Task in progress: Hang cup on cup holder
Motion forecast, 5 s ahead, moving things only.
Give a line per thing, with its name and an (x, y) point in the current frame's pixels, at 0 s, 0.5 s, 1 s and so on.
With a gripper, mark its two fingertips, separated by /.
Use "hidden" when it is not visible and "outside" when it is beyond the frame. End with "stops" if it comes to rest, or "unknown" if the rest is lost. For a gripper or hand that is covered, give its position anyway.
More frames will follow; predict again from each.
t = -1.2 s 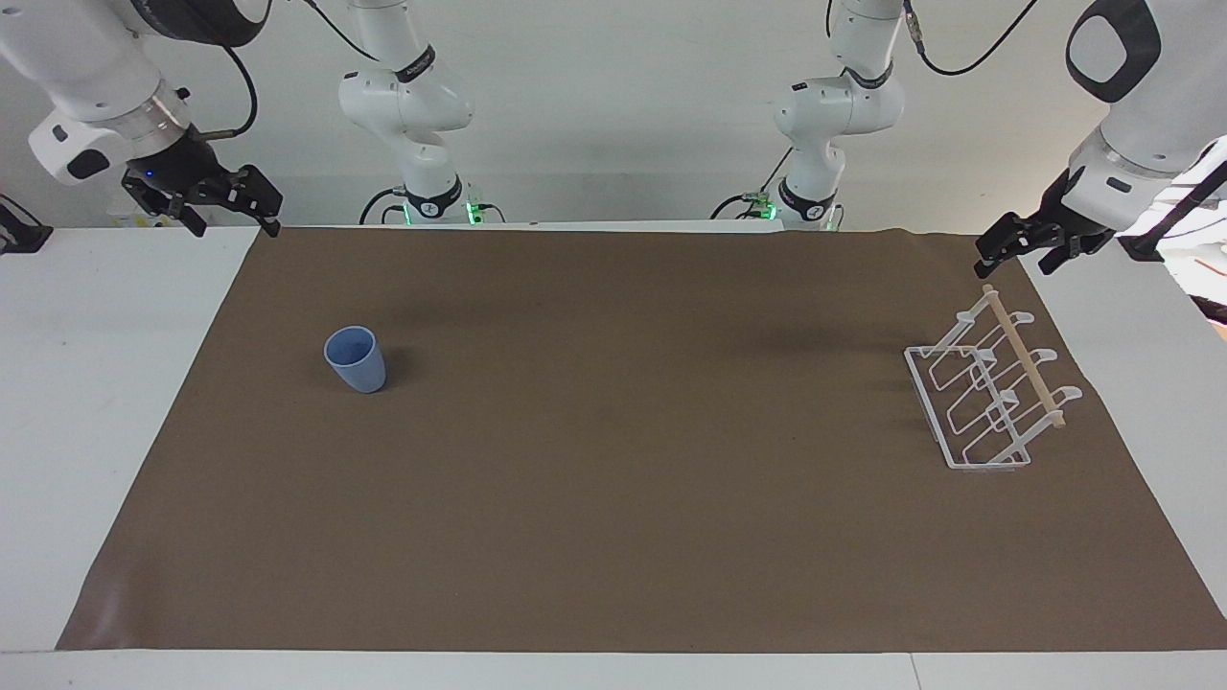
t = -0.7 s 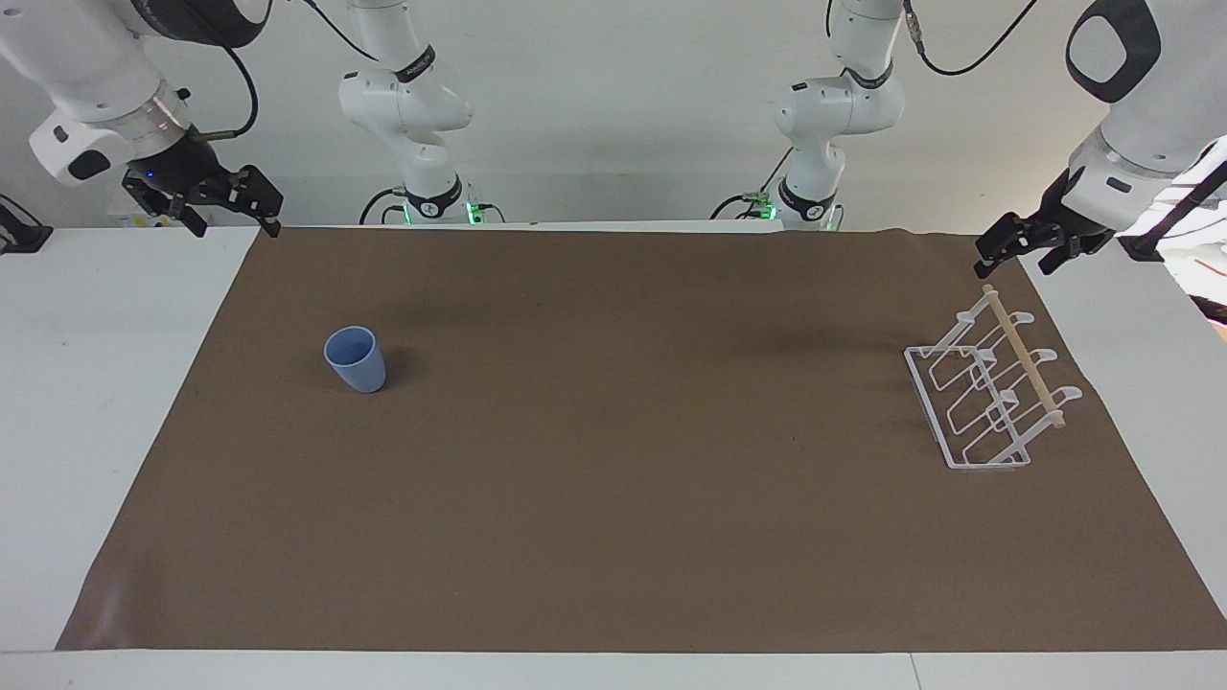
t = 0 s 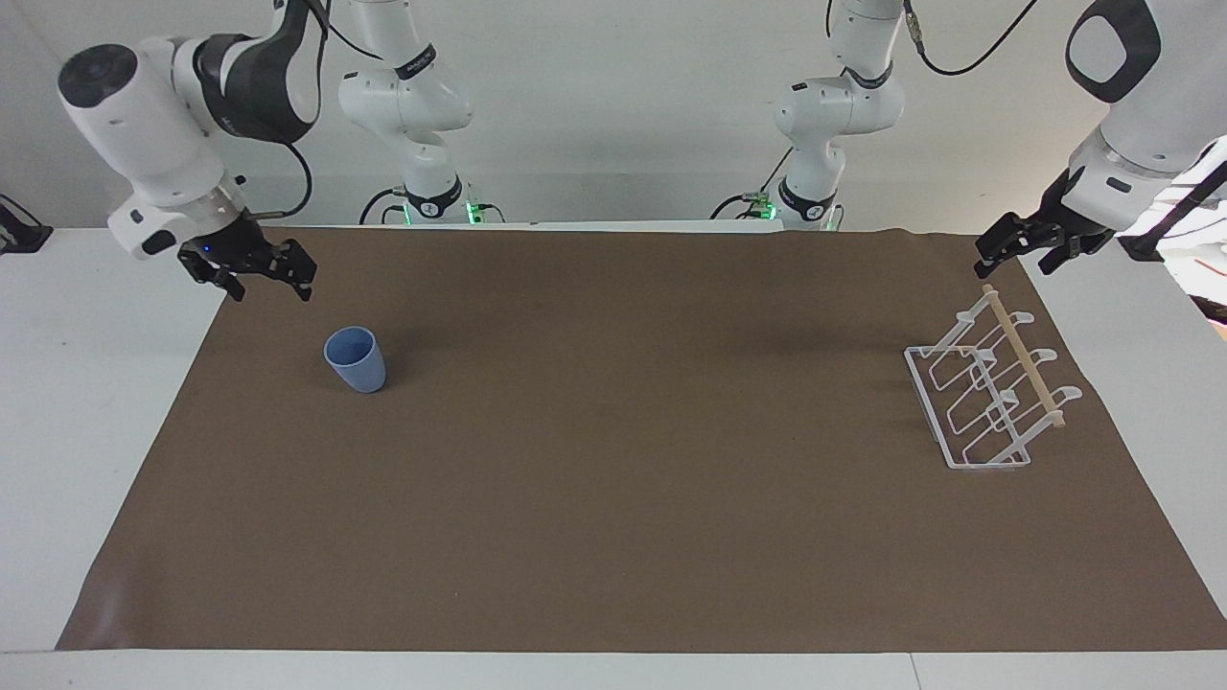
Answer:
blue cup: (355, 358) (355, 358) (354, 355) (354, 348) (389, 333) (512, 284) (651, 235) (717, 235) (724, 232) stops
robot's left gripper: (986, 271)/(1046, 267) (986, 271)/(1046, 267) (986, 271)/(1046, 267) (979, 272)/(1040, 268) (970, 272)/(1032, 269) (957, 290)/(1010, 276) (905, 304)/(931, 274) (836, 295)/(832, 248) (784, 280)/(781, 230) (744, 275)/(748, 225) (734, 273)/(738, 238)
robot's right gripper: (245, 298)/(307, 298) (295, 333)/(350, 330) (317, 360)/(354, 355) (336, 359)/(338, 359) (378, 340)/(380, 339) (511, 297)/(513, 295) (644, 249)/(646, 247) (703, 249)/(705, 248) (709, 245)/(711, 244) stops

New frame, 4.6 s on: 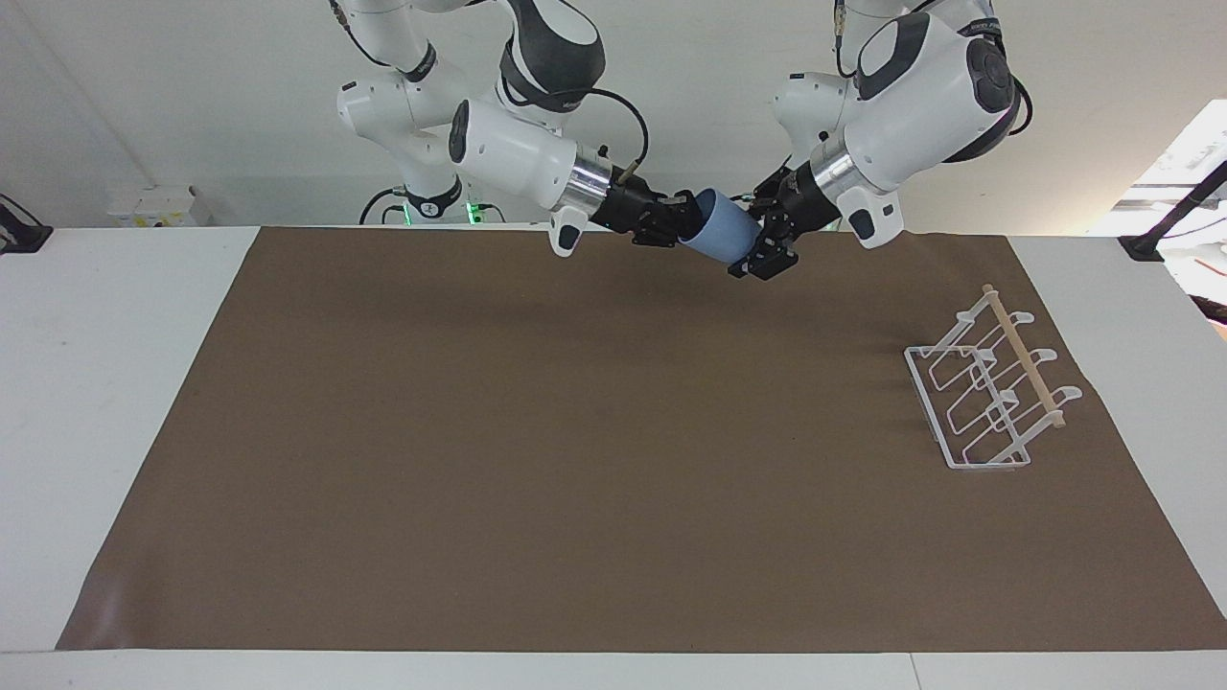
blue cup: (725, 228) (725, 228) (754, 250) (851, 290) (975, 337) (1032, 367) (1023, 375) (1017, 384) (990, 404) stops
robot's left gripper: (738, 272)/(741, 227) (734, 273)/(737, 237) (742, 278)/(745, 242) (878, 318)/(878, 282) (1025, 360)/(1024, 317) (1080, 385)/(1072, 340) (1072, 392)/(1061, 348) (1061, 401)/(1049, 358) (1082, 403)/(1061, 345) (1115, 381)/(1091, 318) (1087, 352)/(1081, 288)
robot's right gripper: (713, 243)/(715, 242) (711, 246)/(715, 243) (634, 253)/(670, 235) (458, 239)/(509, 226) (336, 253)/(399, 256) (256, 238)/(328, 243) (226, 253)/(298, 253) (238, 251)/(311, 248) (225, 245)/(297, 240) stops

